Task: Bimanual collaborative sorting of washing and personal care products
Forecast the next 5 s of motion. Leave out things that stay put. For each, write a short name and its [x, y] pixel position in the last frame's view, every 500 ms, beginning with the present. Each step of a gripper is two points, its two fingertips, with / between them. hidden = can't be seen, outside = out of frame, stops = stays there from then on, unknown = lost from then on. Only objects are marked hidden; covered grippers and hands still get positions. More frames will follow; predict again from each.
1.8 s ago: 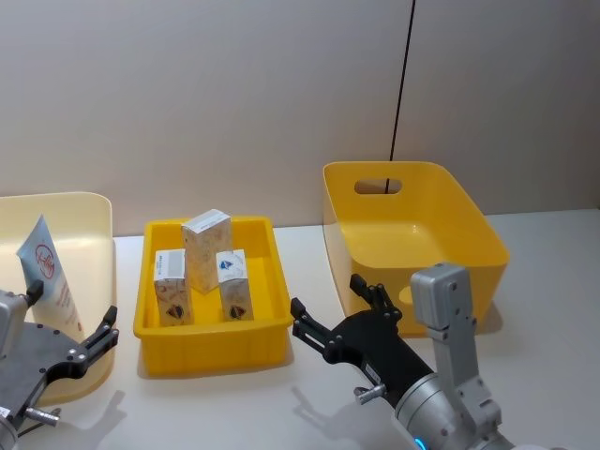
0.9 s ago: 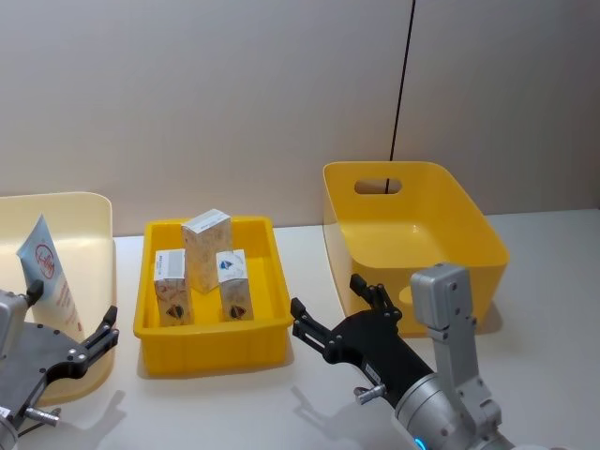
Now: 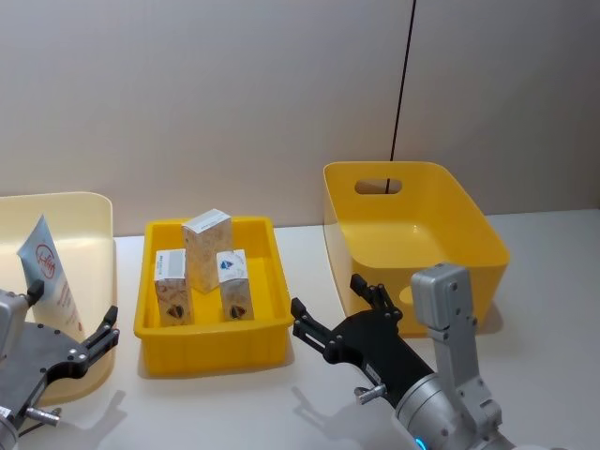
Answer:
blue and white cleanser tube: [52, 289] [52, 289] [52, 289] [52, 289] [57, 290] [61, 290] [62, 290] [56, 290] [47, 288] [40, 285] [31, 265]
robot's left gripper: [37, 279]/[109, 305] [24, 279]/[97, 301] outside/[76, 301] outside/[70, 291] [24, 269]/[95, 278] [18, 268]/[89, 276] outside/[70, 275] [3, 267]/[62, 270] [18, 268]/[46, 269] [22, 267]/[42, 268] [10, 231]/[29, 232]

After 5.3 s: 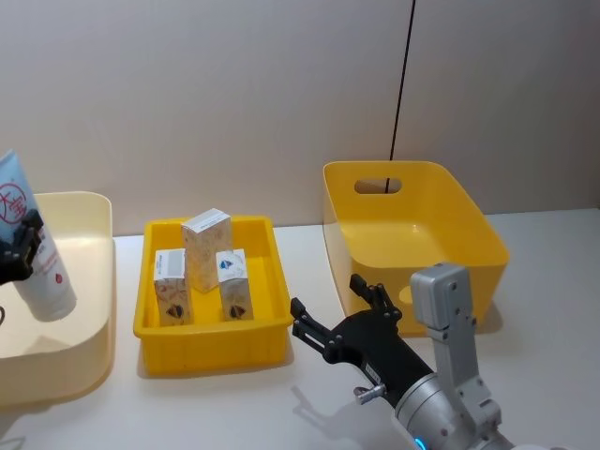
blue and white cleanser tube: [26, 241] [52, 230] [100, 257] [145, 298] [158, 315] [162, 322] stops
robot's left gripper: [11, 207]/[30, 209] [45, 193]/[61, 198] [104, 218]/[118, 225] [153, 262]/[165, 273] [166, 278]/[177, 290] [169, 283]/[180, 295] stops
robot's right gripper: [296, 305]/[353, 281] [296, 305]/[353, 281] [296, 305]/[353, 281] [296, 305]/[353, 281] [292, 307]/[349, 281] [272, 315]/[324, 281] [236, 339]/[282, 293] [198, 378]/[235, 321] [178, 384]/[213, 326] [153, 379]/[188, 321] [136, 373]/[168, 322]

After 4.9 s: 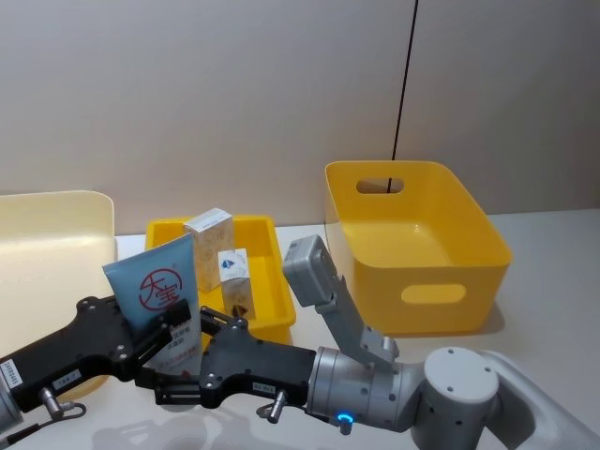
blue and white cleanser tube: [165, 323] [167, 323] [165, 323] [171, 321] [208, 306] [271, 269] [336, 209] [394, 148] [419, 142] [424, 161] [426, 172]
robot's left gripper: [171, 285]/[182, 297] [171, 284]/[182, 297] [168, 278]/[189, 302] [159, 269]/[197, 313] stops
robot's right gripper: [137, 376]/[171, 320] [136, 365]/[158, 328] [135, 362]/[154, 331] [138, 359]/[154, 333] [182, 334]/[197, 314] [244, 293]/[262, 277] [310, 221]/[331, 208] [370, 153]/[393, 144] [395, 154]/[418, 147] [404, 177]/[427, 171] [410, 184]/[434, 179]

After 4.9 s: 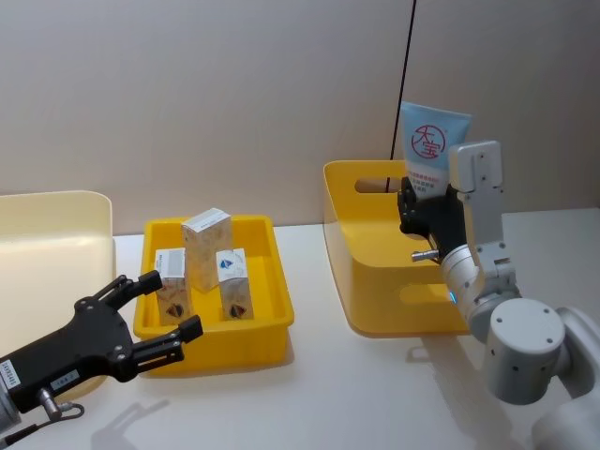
blue and white cleanser tube: [427, 171] [426, 181] [424, 220] [422, 246] [417, 245] [414, 245] [432, 250] [432, 250] [432, 250] [430, 250] [427, 249]
robot's left gripper: [158, 269]/[198, 314] [158, 269]/[198, 314] [158, 269]/[198, 314] [158, 269]/[198, 314] [158, 269]/[198, 314] [158, 269]/[198, 314] [158, 269]/[198, 314] [145, 274]/[191, 314] [120, 278]/[174, 313] [90, 280]/[151, 311] [53, 280]/[122, 307]
robot's right gripper: [409, 183]/[432, 178] [407, 191]/[430, 186] [397, 199]/[433, 191] [386, 205]/[443, 192] [386, 198]/[444, 184] [396, 164]/[459, 151] [403, 150]/[469, 137] [346, 226]/[407, 207] [297, 303]/[355, 279] [296, 305]/[353, 281] [290, 301]/[347, 274]

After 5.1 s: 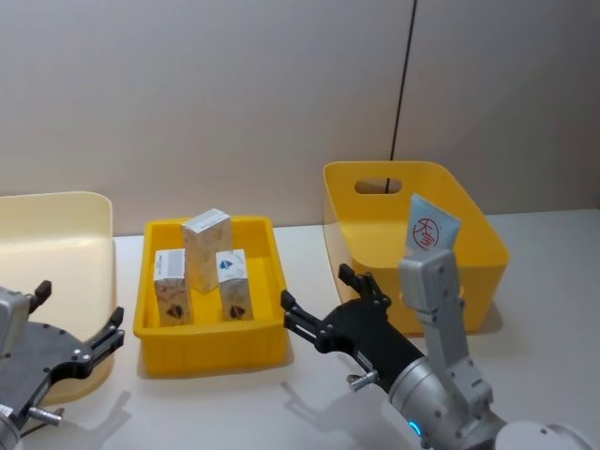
small carton with blue logo: [234, 286] [234, 286] [234, 286] [234, 286] [234, 286] [236, 286] [238, 287] [243, 272] [268, 244] [307, 209] [346, 190]
robot's right gripper: [285, 297]/[341, 270] [262, 294]/[316, 265] [236, 300]/[288, 269] [219, 297]/[271, 267] [209, 296]/[260, 267] [211, 292]/[259, 265] [222, 284]/[249, 269] [226, 269]/[247, 258] [241, 221]/[263, 211] [288, 178]/[312, 170] [331, 175]/[357, 168]

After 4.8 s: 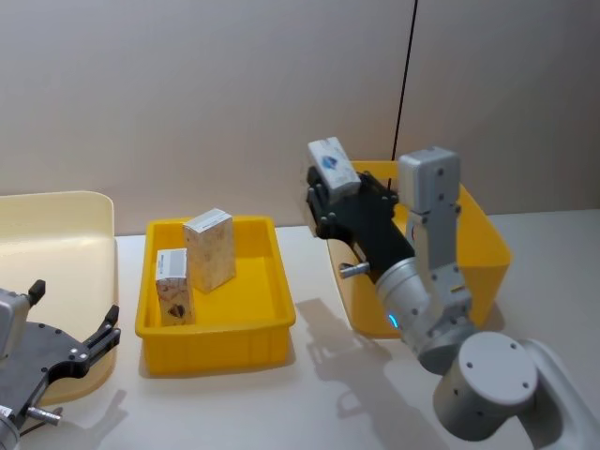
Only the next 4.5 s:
small carton with blue logo: [331, 188] [368, 193] [390, 192] [392, 202] [394, 213] hidden [380, 264] stops
robot's right gripper: [315, 174]/[341, 166] [354, 179]/[380, 172] [377, 179]/[403, 173] [386, 194]/[413, 189] [379, 202]/[404, 198] [370, 207]/[405, 201] [357, 212]/[417, 201] [343, 204]/[404, 191] [321, 199]/[380, 183] [314, 234]/[372, 215]

